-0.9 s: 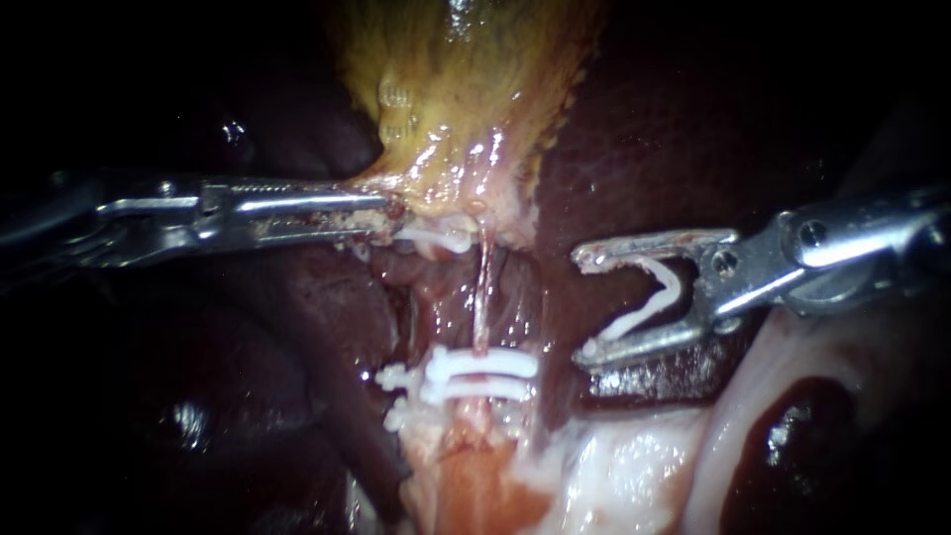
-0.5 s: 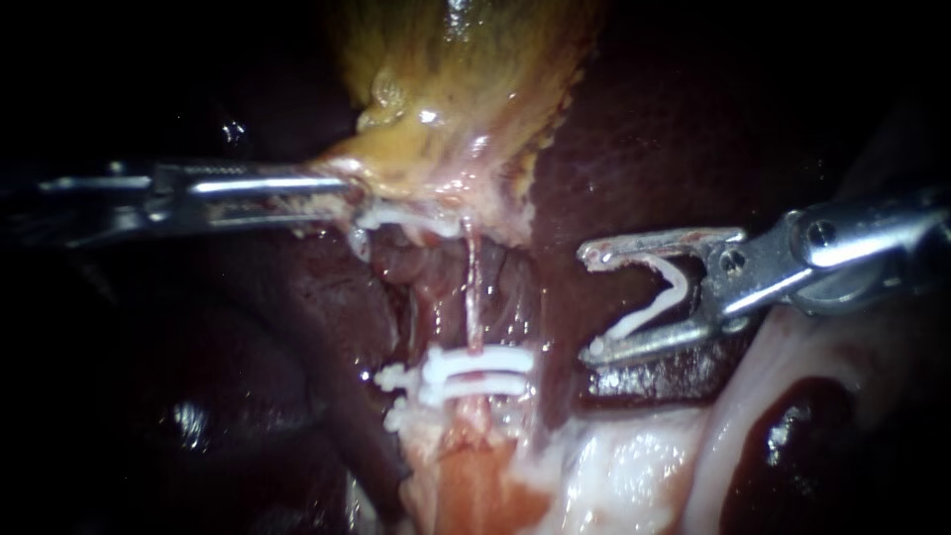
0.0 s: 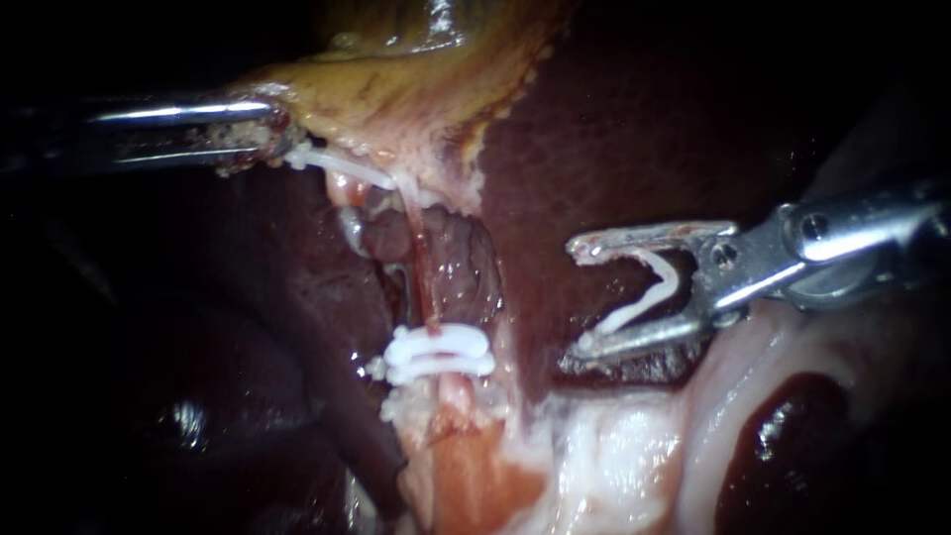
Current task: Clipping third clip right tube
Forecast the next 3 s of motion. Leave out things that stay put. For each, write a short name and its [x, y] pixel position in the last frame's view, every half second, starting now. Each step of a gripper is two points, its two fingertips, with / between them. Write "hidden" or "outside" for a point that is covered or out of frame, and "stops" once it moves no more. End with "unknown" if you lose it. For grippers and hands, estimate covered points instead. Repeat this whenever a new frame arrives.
white surgical clip: [636, 287] [560, 281] [481, 266] [447, 266] [413, 265] [379, 265] [384, 255]
thin pink tube: [426, 278] [426, 278] [425, 279] [419, 279] stops
right gripper: [568, 247]/[571, 352] [502, 244]/[489, 339] [437, 232]/[410, 314] [397, 240]/[377, 307] [357, 249]/[345, 301] [316, 257]/[312, 294] [319, 257]/[323, 281]

